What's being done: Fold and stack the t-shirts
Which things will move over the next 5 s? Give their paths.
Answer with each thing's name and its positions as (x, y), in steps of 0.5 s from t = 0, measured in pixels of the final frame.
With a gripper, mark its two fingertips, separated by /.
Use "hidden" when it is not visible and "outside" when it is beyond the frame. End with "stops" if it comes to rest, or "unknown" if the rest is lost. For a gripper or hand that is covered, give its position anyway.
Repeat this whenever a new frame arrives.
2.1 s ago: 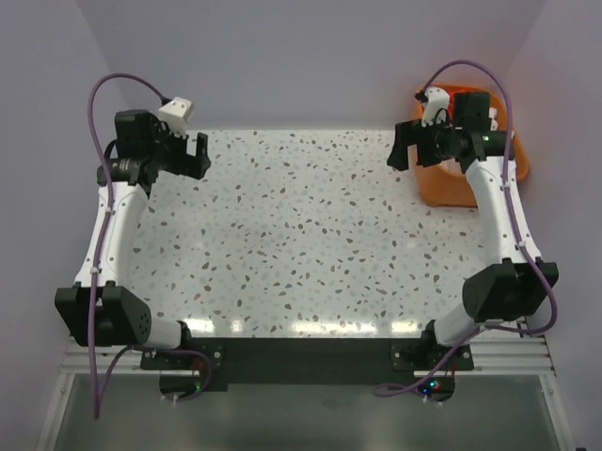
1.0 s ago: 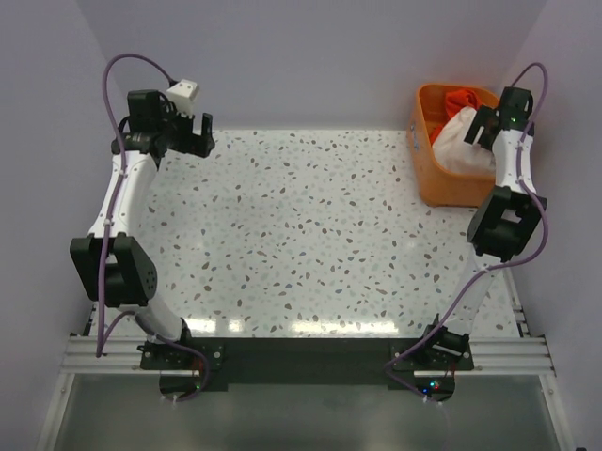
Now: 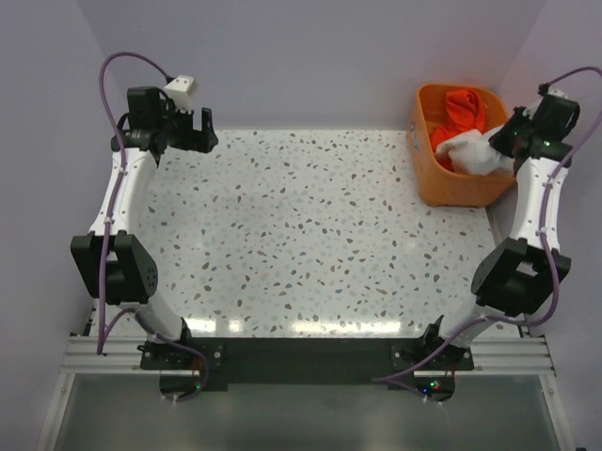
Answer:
white Coca-Cola t-shirt: (477, 151) (456, 100) (367, 98) (312, 182) (304, 187) (286, 190) (277, 192) (277, 192) (285, 193) (287, 195) (286, 199)
robot's left gripper: (187, 134)/(217, 140) (186, 129)/(216, 131) (170, 132)/(200, 131) (221, 175)/(246, 180) (260, 199)/(281, 206) (222, 192)/(233, 195) (221, 179)/(242, 186) (236, 187)/(255, 196) (229, 190)/(247, 197) (230, 168)/(230, 168) (191, 191)/(196, 197)
robot's right gripper: (492, 139)/(492, 140) (490, 32)/(491, 32) (372, 29)/(372, 29) (308, 70)/(321, 92) (312, 70)/(319, 94) (351, 163)/(367, 164) (347, 204)/(359, 202) (348, 202)/(348, 202) (369, 200)/(369, 200) (383, 151)/(383, 151) (410, 198)/(410, 198)

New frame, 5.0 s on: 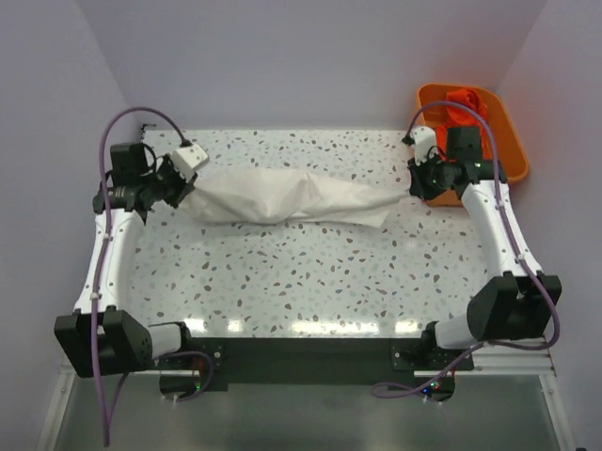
white Coca-Cola t-shirt: (287, 197) (266, 223) (263, 226) (264, 214) (280, 193) (301, 201) (304, 220) stops
robot's left gripper: (190, 184)/(194, 188) (189, 199)/(203, 210) (198, 179)/(213, 186) (227, 189)/(228, 189) (214, 119)/(214, 119) (211, 246)/(212, 261) (244, 225)/(250, 242) (207, 182)/(220, 192) (195, 184)/(210, 189) stops
robot's right gripper: (411, 192)/(411, 192) (407, 221)/(407, 221) (406, 216)/(406, 216) (406, 210)/(406, 210) (437, 140)/(437, 140) (427, 224)/(427, 224) (430, 237)/(431, 237) (355, 203)/(364, 194) (281, 233)/(289, 227) (278, 237)/(285, 232) (275, 241)/(281, 237)

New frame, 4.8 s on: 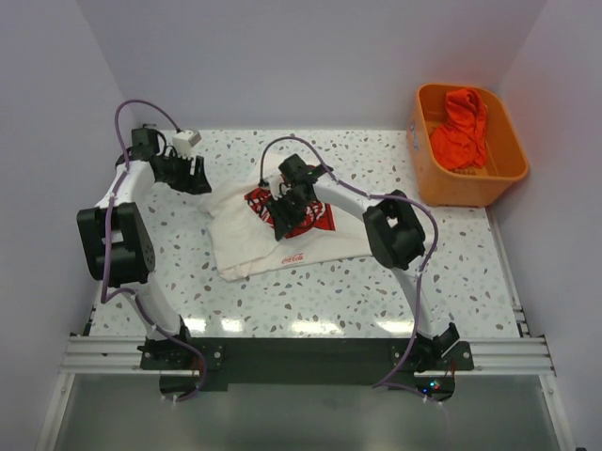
white Coca-Cola t-shirt: (304, 220) (304, 221) (306, 219) (312, 212) (306, 212) (303, 213) (303, 213) (303, 213) (303, 213) (303, 213) (312, 209)
robot's left gripper: (196, 185)/(211, 190) (196, 184)/(211, 189) (196, 193)/(210, 197) (205, 201)/(205, 201) (173, 180)/(173, 180) (177, 191)/(177, 191) (179, 190)/(179, 190) (180, 192)/(180, 192) (181, 195)/(181, 195) (183, 195)/(183, 195) (193, 195)/(193, 195)
robot's right gripper: (277, 239)/(282, 235) (278, 243)/(279, 242) (303, 219)/(303, 219) (373, 190)/(373, 190) (383, 185)/(383, 185) (315, 222)/(318, 214) (328, 235)/(337, 228) (320, 248)/(332, 244) (318, 245)/(329, 243) (334, 229)/(334, 229) (395, 188)/(395, 188)

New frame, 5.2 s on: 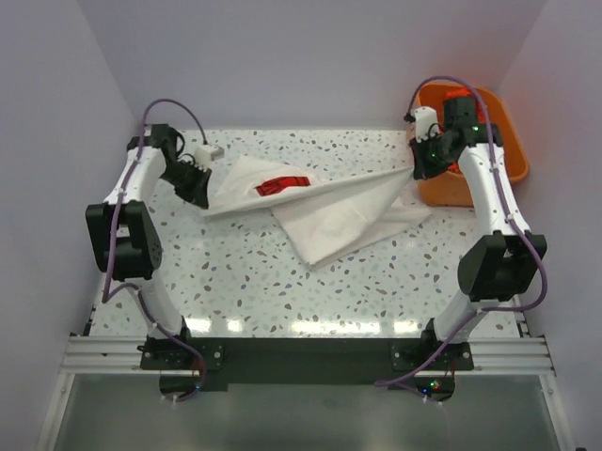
white Coca-Cola t-shirt: (317, 207) (325, 208) (334, 209) (334, 209) (334, 209) (333, 206) (331, 199) (328, 194) (300, 168) (271, 142) (278, 172)
robot's left gripper: (209, 207)/(209, 207) (211, 193)/(219, 209) (263, 239)/(260, 260) (275, 252)/(275, 266) (276, 262)/(276, 262) (265, 264)/(265, 264) (240, 218)/(240, 218) (204, 181)/(204, 181) (167, 114)/(167, 114) (84, 76)/(84, 76) (24, 70)/(24, 70)
robot's right gripper: (416, 176)/(416, 176) (440, 163)/(440, 163) (438, 175)/(438, 175) (438, 179)/(438, 179) (422, 179)/(422, 179) (350, 138)/(350, 138) (335, 104)/(335, 104) (338, 125)/(338, 125) (381, 79)/(381, 79) (479, 32)/(479, 32) outside

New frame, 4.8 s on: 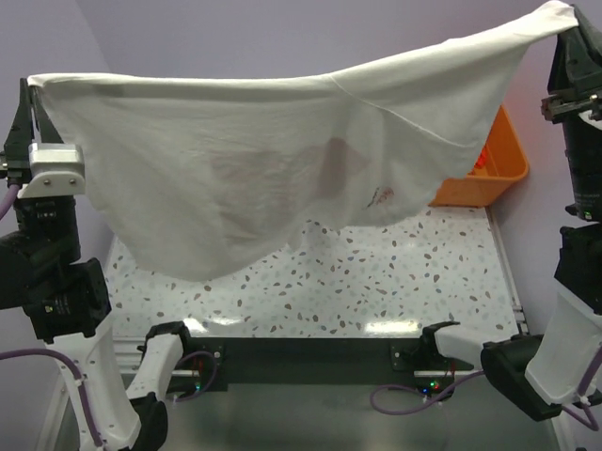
white Coca-Cola t-shirt: (280, 152) (275, 215) (275, 235) (276, 237) (273, 235) (272, 239) (270, 252) stops
robot's left gripper: (24, 75)/(24, 75) (121, 102)/(121, 102) (194, 168)/(194, 168) (195, 150)/(195, 150) (187, 148)/(187, 148) (181, 161)/(181, 161) (178, 187)/(178, 187) (178, 199)/(178, 199) (179, 201)/(179, 203) (216, 185)/(215, 200) (293, 184)/(293, 195)
robot's right gripper: outside (418, 34)/(418, 34) (352, 124)/(352, 124) (343, 124)/(343, 124) (351, 127)/(351, 127) (353, 147)/(353, 147) (354, 200)/(354, 200) (355, 223)/(355, 223) (354, 222)/(355, 221) (358, 226)/(365, 217) (352, 218)/(359, 215)

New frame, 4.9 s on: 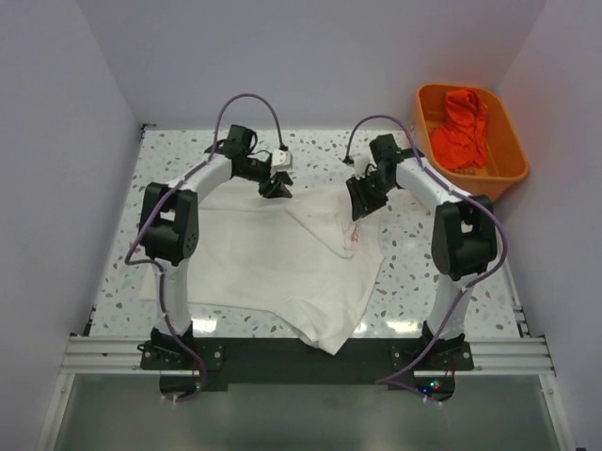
robot's left gripper: (292, 184)/(292, 196) (301, 194)/(301, 203) (303, 206)/(303, 215) (303, 201)/(304, 211) (304, 210)/(303, 219) (336, 207)/(333, 220) (338, 222)/(338, 222) (325, 237)/(325, 237) (307, 258)/(302, 266) (293, 208)/(291, 219) (249, 171)/(252, 180)
robot's right gripper: (353, 219)/(360, 216) (353, 210)/(360, 209) (355, 210)/(356, 210) (355, 210)/(355, 210) (354, 210)/(354, 210) (354, 210)/(354, 210) (356, 211)/(356, 211) (361, 210)/(361, 210) (361, 218)/(361, 218) (360, 218)/(366, 218) (359, 195)/(370, 196)

